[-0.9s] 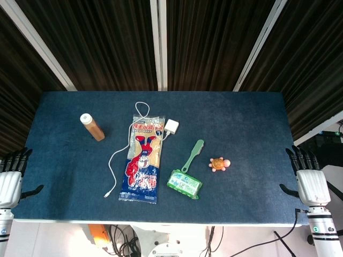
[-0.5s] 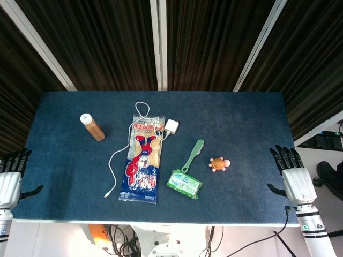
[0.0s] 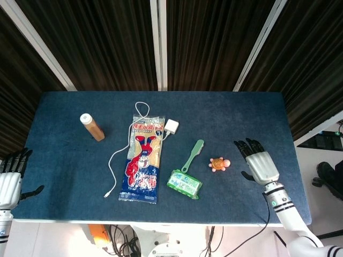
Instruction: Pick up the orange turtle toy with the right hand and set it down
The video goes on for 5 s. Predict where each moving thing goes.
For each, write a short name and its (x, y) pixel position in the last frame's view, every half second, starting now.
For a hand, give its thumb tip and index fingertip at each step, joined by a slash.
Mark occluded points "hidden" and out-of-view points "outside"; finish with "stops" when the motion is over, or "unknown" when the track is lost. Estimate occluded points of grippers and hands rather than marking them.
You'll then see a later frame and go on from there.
right robot hand: (242, 172)/(234, 141) (222, 170)/(215, 151) (220, 167)/(213, 154) (218, 166)/(212, 156) (217, 165)/(211, 155) (222, 169)/(210, 148) (217, 171)/(207, 155) (215, 169)/(210, 160) (215, 168)/(208, 156) (219, 169)/(208, 149) (220, 170)/(213, 154)

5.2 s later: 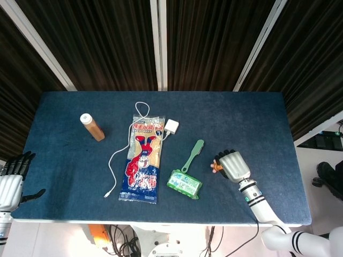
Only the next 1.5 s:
right robot hand: (220, 170)/(216, 160) (218, 169)/(214, 158) (228, 171)/(225, 151) (242, 173)/(238, 139)

